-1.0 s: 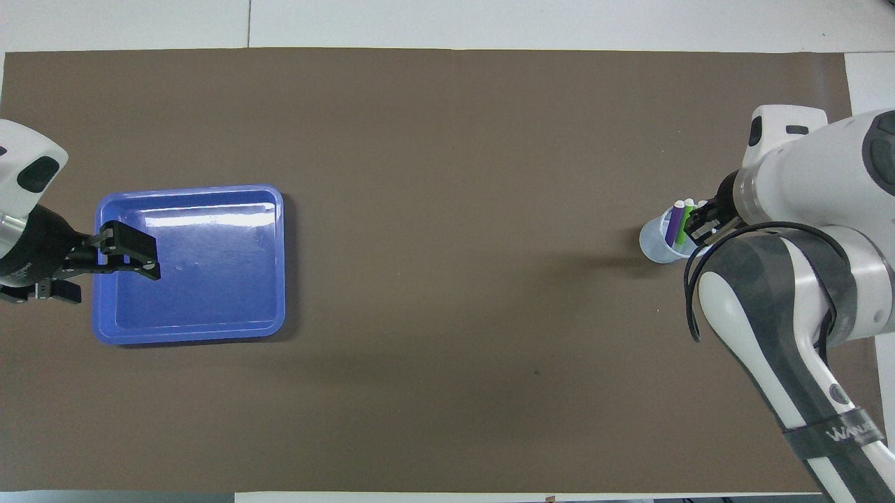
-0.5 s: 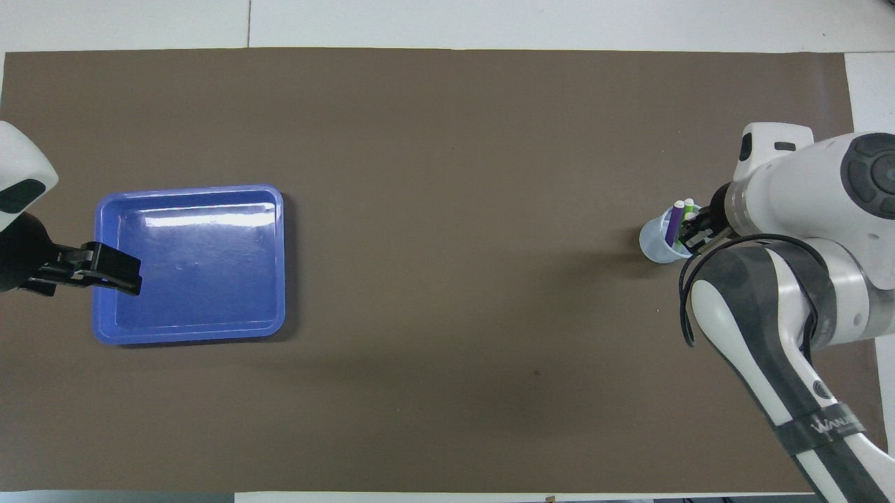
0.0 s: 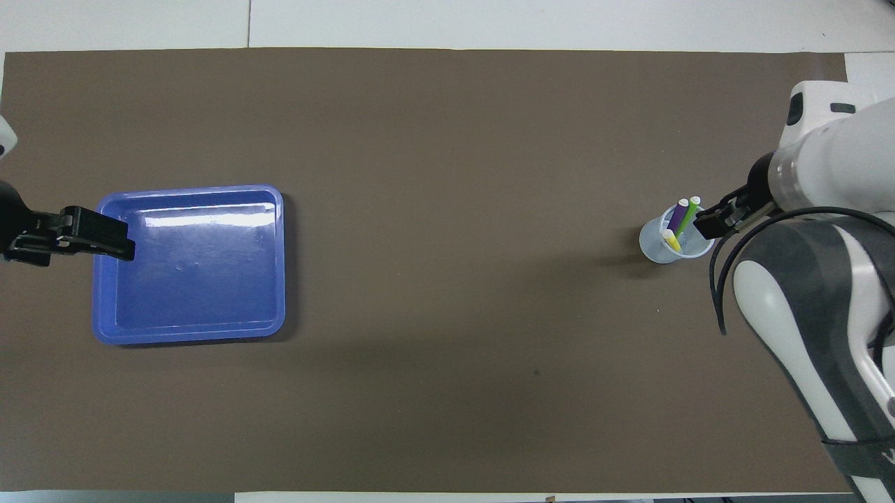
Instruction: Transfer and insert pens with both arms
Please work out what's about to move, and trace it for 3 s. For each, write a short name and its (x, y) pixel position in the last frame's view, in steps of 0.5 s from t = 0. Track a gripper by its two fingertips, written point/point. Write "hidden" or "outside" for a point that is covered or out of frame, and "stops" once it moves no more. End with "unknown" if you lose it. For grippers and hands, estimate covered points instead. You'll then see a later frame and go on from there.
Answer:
robot's right gripper: (762, 177)/(708, 217) (874, 221)/(799, 252) (875, 224)/(801, 243) (880, 219)/(804, 235) (884, 220)/(807, 236) outside/(827, 234) (894, 224)/(817, 234)

